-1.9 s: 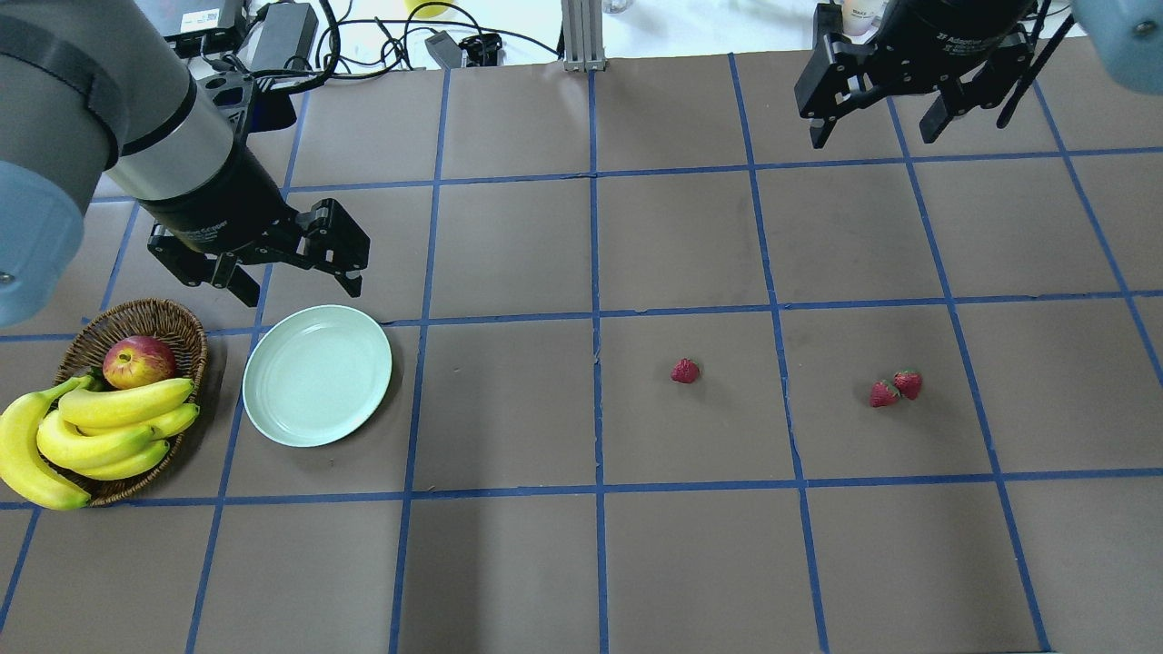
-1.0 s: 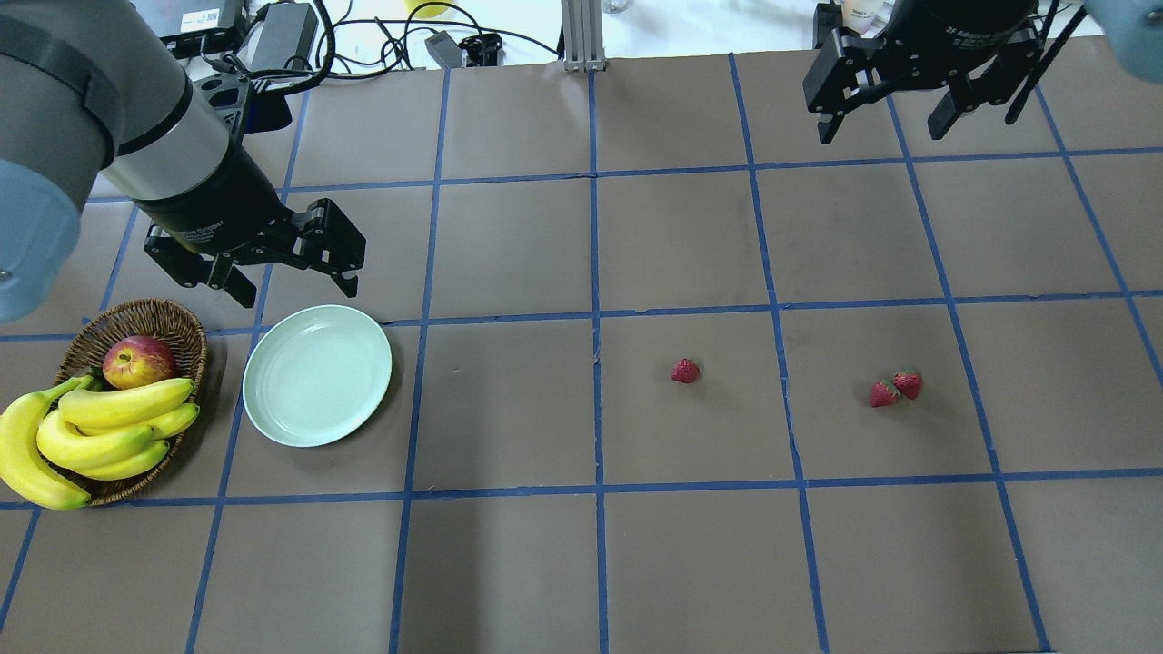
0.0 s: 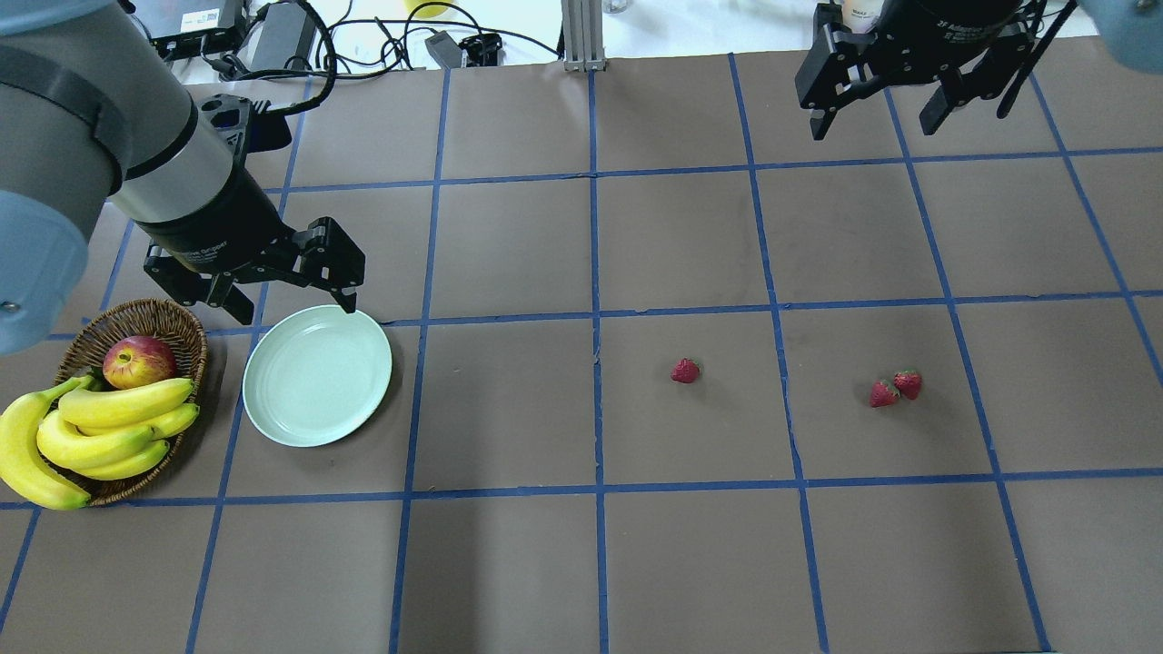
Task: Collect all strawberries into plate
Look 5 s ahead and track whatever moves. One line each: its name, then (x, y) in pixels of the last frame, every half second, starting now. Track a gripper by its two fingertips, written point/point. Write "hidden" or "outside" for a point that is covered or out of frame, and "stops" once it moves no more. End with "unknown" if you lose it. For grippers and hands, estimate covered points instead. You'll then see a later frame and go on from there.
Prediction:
red strawberry: (685, 371) (685, 371) (685, 371) (685, 371) (685, 371) (684, 370) (681, 367) (641, 363) (545, 376) (522, 401) (526, 400)
robot's left gripper: (255, 316)/(349, 304) (251, 310)/(344, 300) (247, 297)/(339, 291) stops
robot's right gripper: (814, 136)/(914, 132) (772, 152)/(868, 157) (686, 207)/(763, 237) (675, 290)/(727, 337) (681, 331)/(724, 381) (675, 342)/(714, 387) (671, 358)/(691, 381) (653, 341)/(668, 357) (534, 374)/(555, 383) (514, 400)/(535, 405) (507, 377)/(560, 390)

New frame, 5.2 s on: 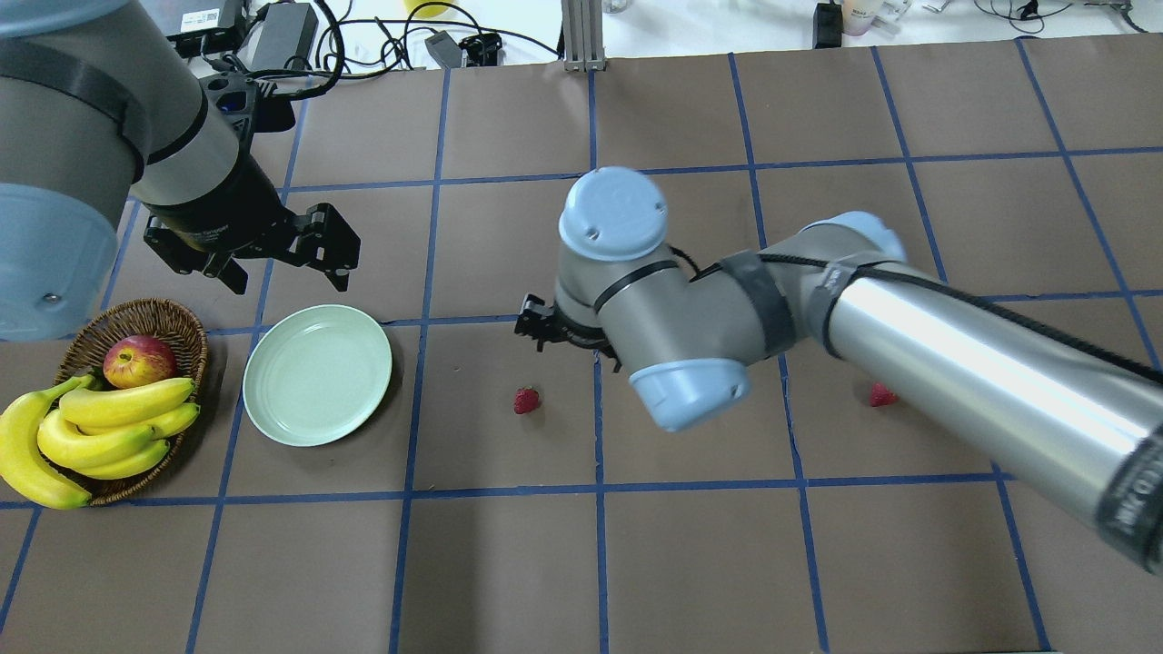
red strawberry: (883, 394) (883, 394) (883, 394) (883, 394) (883, 394) (879, 392) (878, 392) (780, 334) (671, 332) (561, 338) (499, 358)
robot's right gripper: (544, 347)/(610, 366) (739, 285)/(812, 305) (827, 311)/(894, 346) (840, 339)/(897, 383) (859, 363)/(914, 408) (866, 373)/(898, 400) (872, 368)/(891, 383) (768, 315)/(792, 325) (600, 330)/(625, 333) (520, 331)/(542, 334) (488, 346)/(509, 353)

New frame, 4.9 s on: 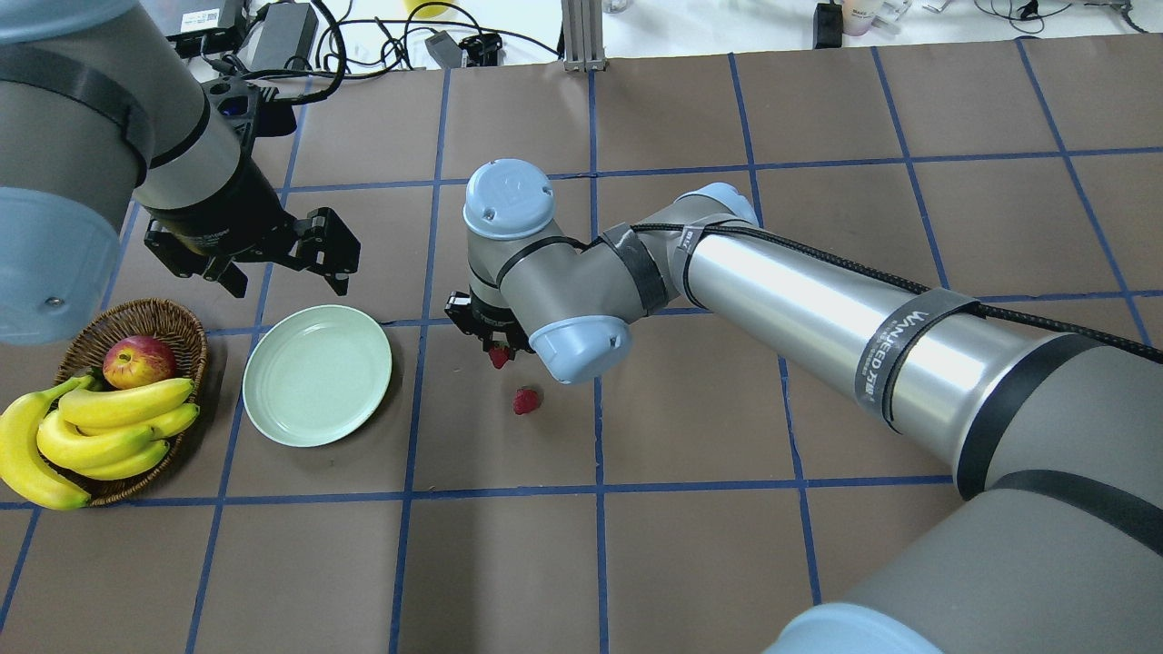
red strawberry: hidden hidden hidden (907, 383) (907, 383) (907, 383) (907, 383) (895, 370) (884, 357) (737, 318) (621, 332)
robot's right gripper: (491, 344)/(513, 351) (485, 369)/(521, 381) (497, 335)/(560, 356) (651, 269)/(721, 281) (848, 309)/(921, 308) (872, 355)/(941, 355) (876, 374)/(940, 369) (891, 380)/(921, 379) (884, 361)/(908, 361) (724, 310)/(748, 314) (572, 332)/(594, 339)

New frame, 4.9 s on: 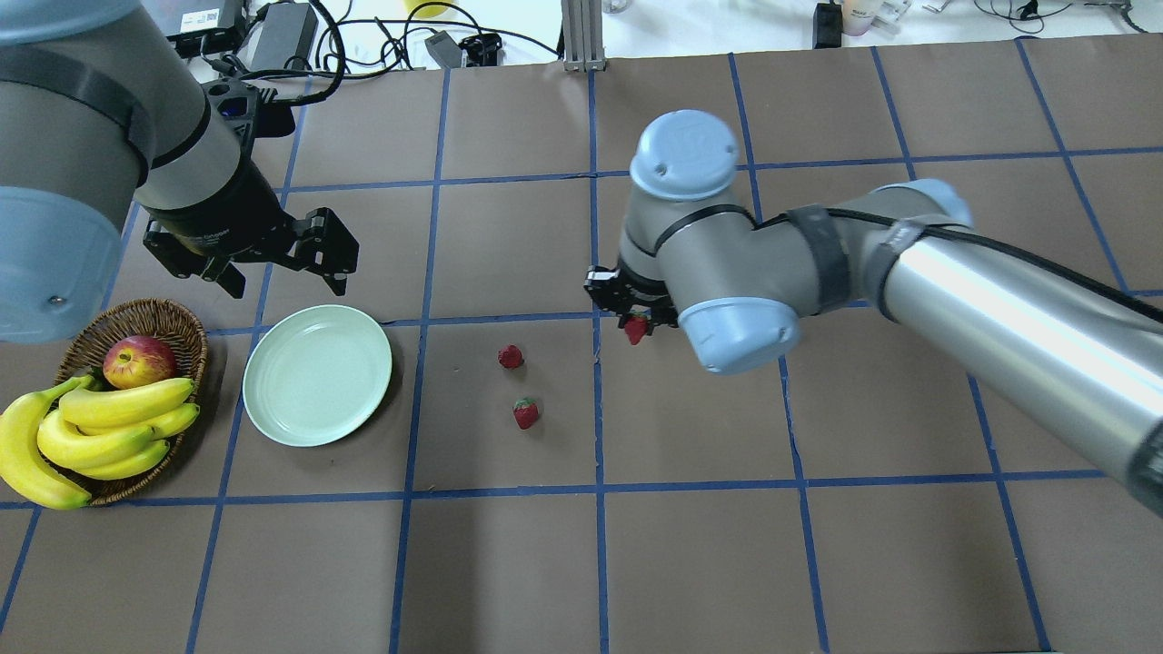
red strawberry: (634, 329) (558, 345) (549, 347) stops
robot's left gripper: (249, 293)/(341, 288) (249, 293)/(341, 289) (249, 293)/(341, 289) (248, 289)/(340, 285) (252, 280)/(341, 274) (318, 285)/(396, 267) (389, 287)/(459, 267) (431, 319)/(496, 298) (449, 342)/(511, 324) (457, 357)/(517, 340) (466, 363)/(521, 347)
robot's right gripper: (583, 330)/(605, 337) (544, 335)/(565, 342) (534, 339)/(570, 352) (525, 323)/(585, 345) (638, 256)/(708, 274) (783, 161)/(873, 169) (795, 105)/(901, 103) (796, 135)/(899, 125) (783, 195)/(877, 186) (790, 170)/(885, 162) (831, 162)/(930, 150)

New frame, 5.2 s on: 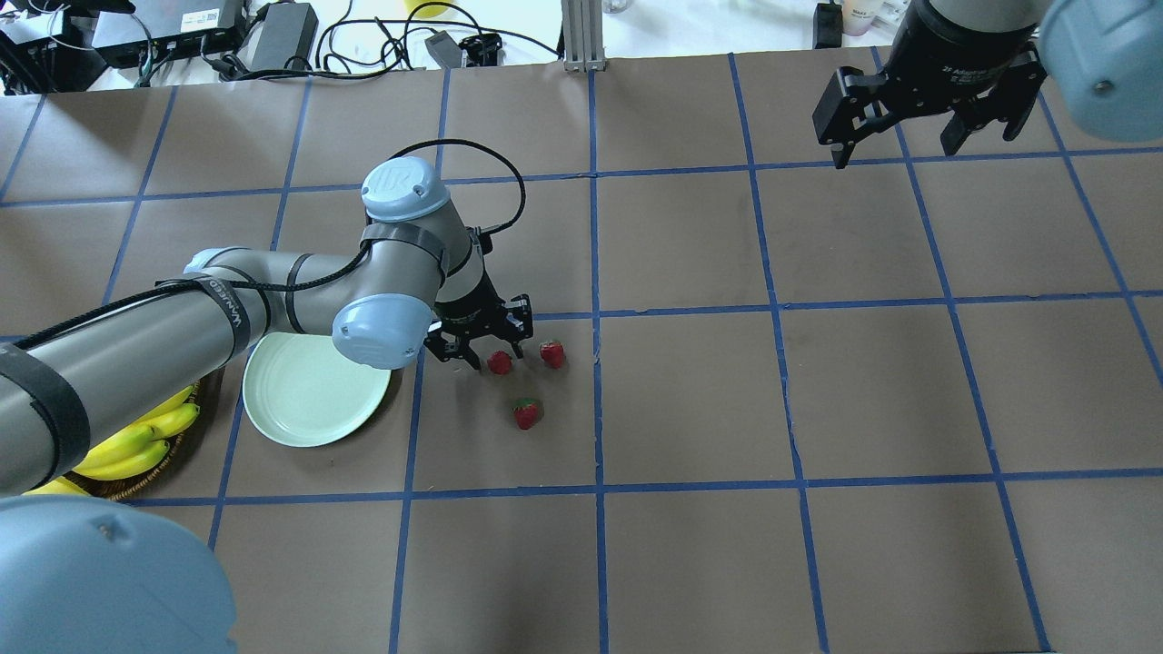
red strawberry: (500, 363) (498, 362) (486, 341) (381, 311) (332, 317) (279, 357) (282, 390) (289, 406) stops
robot's left gripper: (474, 365)/(521, 351) (489, 358)/(510, 352) (476, 330)/(497, 325) (381, 315)/(404, 311) (288, 328)/(312, 327) (276, 361)/(299, 359) (277, 367)/(308, 365) (297, 320)/(363, 307) (400, 291)/(464, 271) (498, 314)/(558, 294) (522, 342)/(578, 326)
robot's right gripper: (840, 160)/(940, 149) (831, 158)/(929, 150) (823, 159)/(921, 152) stops

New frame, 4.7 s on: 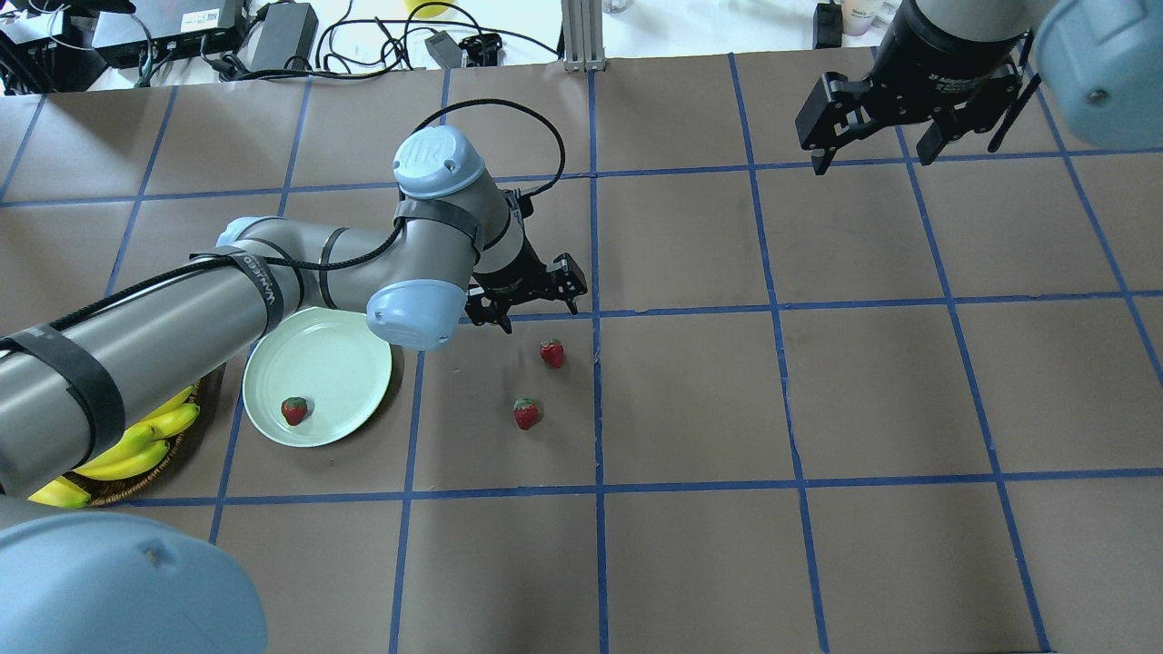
red strawberry: (552, 354) (552, 354) (546, 344) (541, 336) (484, 314) (317, 321) (328, 335) (340, 350) (347, 360) hidden hidden
robot's left gripper: (509, 325)/(569, 306) (523, 349)/(578, 333) (537, 358)/(567, 349) (517, 325)/(540, 319) (356, 288)/(381, 285) (310, 328)/(335, 326) (312, 347)/(336, 345) (293, 336)/(355, 330) (410, 329)/(476, 312) (495, 384)/(559, 370) (500, 414)/(561, 401)

